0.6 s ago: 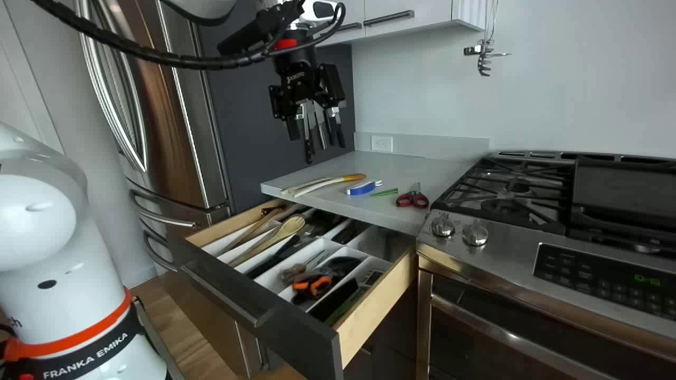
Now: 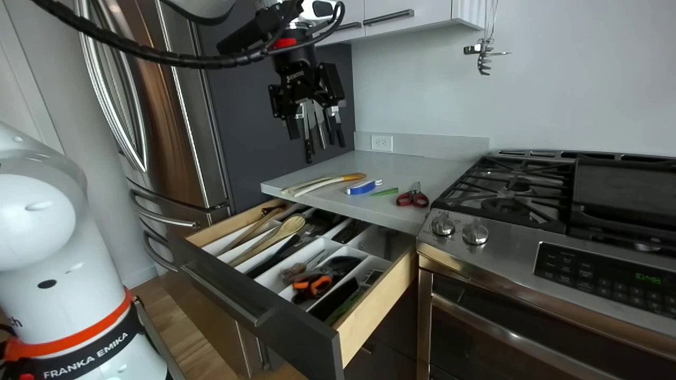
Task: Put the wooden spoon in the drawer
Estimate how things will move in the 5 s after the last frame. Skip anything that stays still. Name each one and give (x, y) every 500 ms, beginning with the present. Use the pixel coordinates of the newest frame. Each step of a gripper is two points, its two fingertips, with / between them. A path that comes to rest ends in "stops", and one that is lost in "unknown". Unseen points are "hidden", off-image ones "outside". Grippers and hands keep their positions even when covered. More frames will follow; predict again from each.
gripper: (333, 133)/(298, 140) (319, 118)/(287, 128) (283, 127)/(259, 129) (307, 146)/(287, 141) (315, 160)/(296, 155) (313, 161)/(294, 156) (303, 171)/(289, 164) (306, 178)/(295, 170) (304, 185)/(296, 179) stops

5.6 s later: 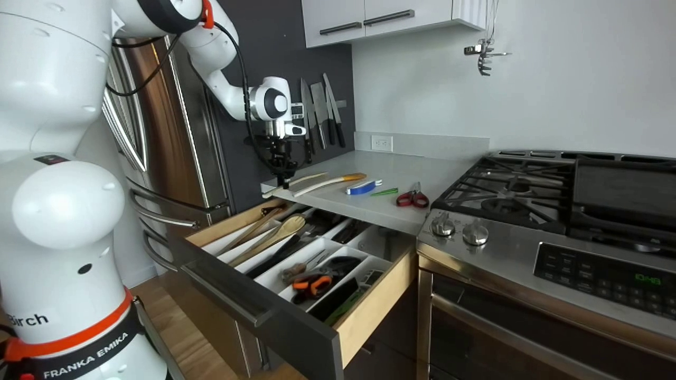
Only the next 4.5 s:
wooden spoon: (296, 183) (276, 197) (262, 210) (250, 221) (248, 225) (249, 227) stops
gripper: (287, 187)/(283, 186) (268, 204)/(263, 203) (252, 222)/(247, 220) (239, 232)/(234, 229) (232, 240)/(228, 237) (235, 239)/(230, 237) (242, 234)/(235, 231) (252, 228)/(235, 219) (269, 221)/(250, 212) (284, 215)/(263, 208)

